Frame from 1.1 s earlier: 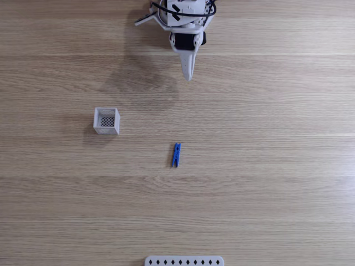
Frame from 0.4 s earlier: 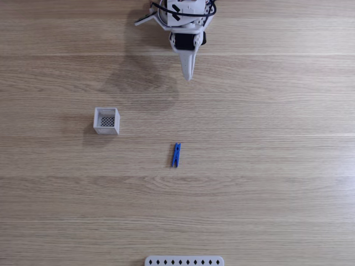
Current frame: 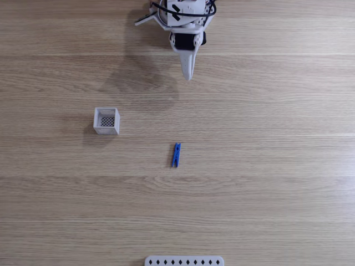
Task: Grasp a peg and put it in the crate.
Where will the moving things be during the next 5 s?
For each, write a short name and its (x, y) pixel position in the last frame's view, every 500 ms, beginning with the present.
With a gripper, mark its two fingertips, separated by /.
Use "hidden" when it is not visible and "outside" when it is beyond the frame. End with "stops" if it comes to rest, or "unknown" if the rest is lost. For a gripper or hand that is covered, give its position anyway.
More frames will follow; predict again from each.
blue clothes peg: (176, 155) (176, 155) (176, 155) (176, 155) (176, 155) (176, 155) (176, 155) hidden hidden hidden (95, 120)
gripper: (189, 79)/(189, 79) (189, 79)/(189, 79) (188, 76)/(188, 76) (185, 96)/(186, 97) (174, 126)/(174, 126) (172, 149)/(188, 149) (167, 151)/(183, 152) (167, 152)/(170, 152) (160, 150)/(163, 151) (99, 117)/(101, 119) (99, 118)/(101, 120)

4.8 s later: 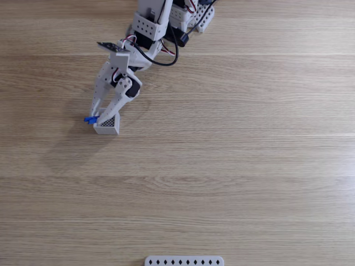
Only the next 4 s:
blue clothes peg: (92, 120) (100, 121) (105, 121) stops
gripper: (97, 118)/(100, 119) (104, 116)/(106, 118) (103, 115)/(105, 116) (132, 112)/(132, 112) (191, 88)/(191, 88) (193, 82)/(193, 82) (192, 79)/(192, 79) stops

